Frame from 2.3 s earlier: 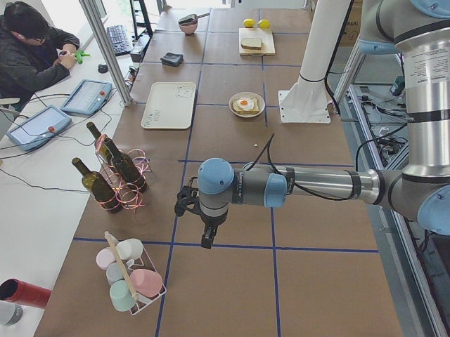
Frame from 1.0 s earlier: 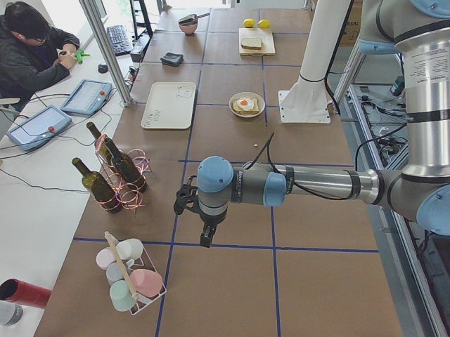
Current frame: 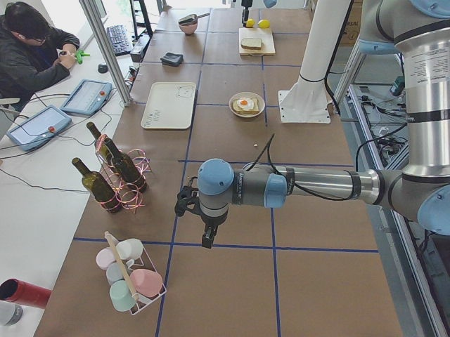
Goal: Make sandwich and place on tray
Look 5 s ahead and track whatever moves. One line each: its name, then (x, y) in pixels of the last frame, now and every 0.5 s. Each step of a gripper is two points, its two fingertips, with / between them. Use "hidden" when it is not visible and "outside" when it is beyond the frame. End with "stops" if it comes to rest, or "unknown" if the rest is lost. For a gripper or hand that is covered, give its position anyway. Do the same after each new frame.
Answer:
top bread slice: (252, 44) (252, 44) (252, 44) (252, 44) (252, 44) (252, 44) (252, 44) (251, 44) (249, 46) (243, 54) (237, 61)
robot's right gripper: (246, 32)/(245, 29) (249, 39)/(247, 37) (250, 44)/(249, 42) (250, 44)/(249, 43) (251, 45)/(250, 43) (250, 45)/(250, 44) (250, 44)/(250, 44) (251, 42)/(251, 42) (248, 40)/(248, 40) (239, 45)/(239, 45) (232, 56)/(232, 56)

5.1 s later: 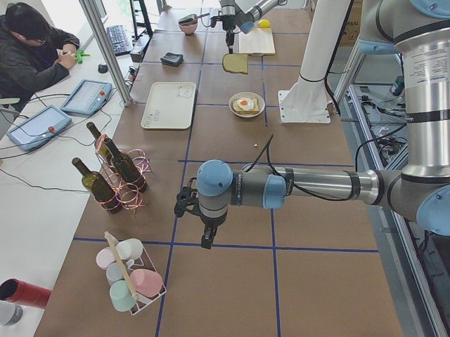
top bread slice: (236, 63) (240, 77) (244, 90) (246, 98) stops
robot's left gripper: (209, 243)/(217, 218) (208, 243)/(216, 218) (208, 243)/(216, 218) (208, 243)/(216, 218) (207, 243)/(216, 218) (207, 243)/(216, 218) (199, 234)/(208, 210) (177, 215)/(191, 193) (181, 188)/(196, 170) (199, 158)/(209, 140) (217, 129)/(222, 112)
robot's right gripper: (233, 60)/(233, 60) (242, 81)/(242, 81) (245, 90)/(245, 90) (243, 92)/(243, 92) (243, 95)/(243, 95) (243, 95)/(242, 95) (230, 85)/(230, 82) (218, 62)/(216, 58) (222, 34)/(219, 29) (233, 16)/(230, 11) (239, 8)/(236, 2)

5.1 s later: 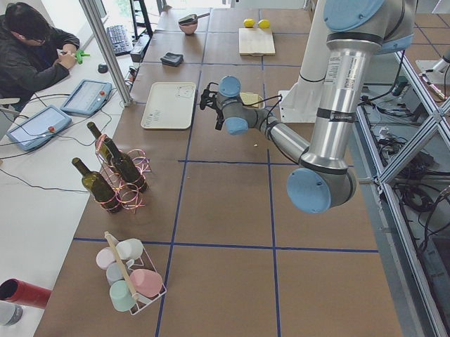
top bread slice: (245, 100) (245, 100) (245, 100) (245, 100) (245, 100) (230, 96) (208, 95) (185, 95) (167, 94) stops
round white plate: (247, 105) (247, 105) (247, 105) (247, 105) (247, 105) (232, 101) (210, 99) (188, 98) (171, 98) (170, 100) (169, 101)
bread slice with fried egg: (246, 105) (246, 105) (246, 105) (246, 105) (246, 105) (231, 102) (210, 100) (187, 100) (170, 99) (169, 101) (168, 103)
robot's left gripper: (220, 126)/(225, 109) (233, 119)/(235, 109) (242, 118)/(242, 112) (243, 120)/(243, 115) (243, 117)/(243, 116) (235, 115)/(235, 115) (212, 109)/(212, 108) (186, 108)/(186, 108) (172, 112)/(172, 112) (169, 114)/(169, 111) (170, 116)/(173, 101)

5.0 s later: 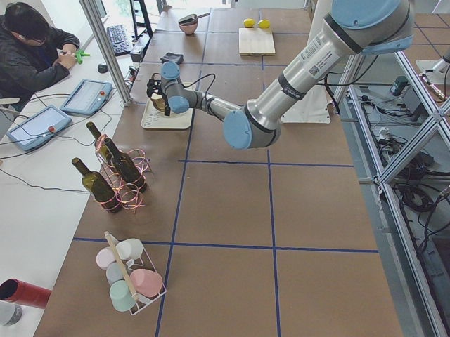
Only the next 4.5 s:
robot's left gripper: (169, 115)/(172, 101) (182, 125)/(188, 110) (180, 157)/(190, 141) (187, 209)/(200, 190) (210, 242)/(218, 218) (217, 251)/(223, 225) stops

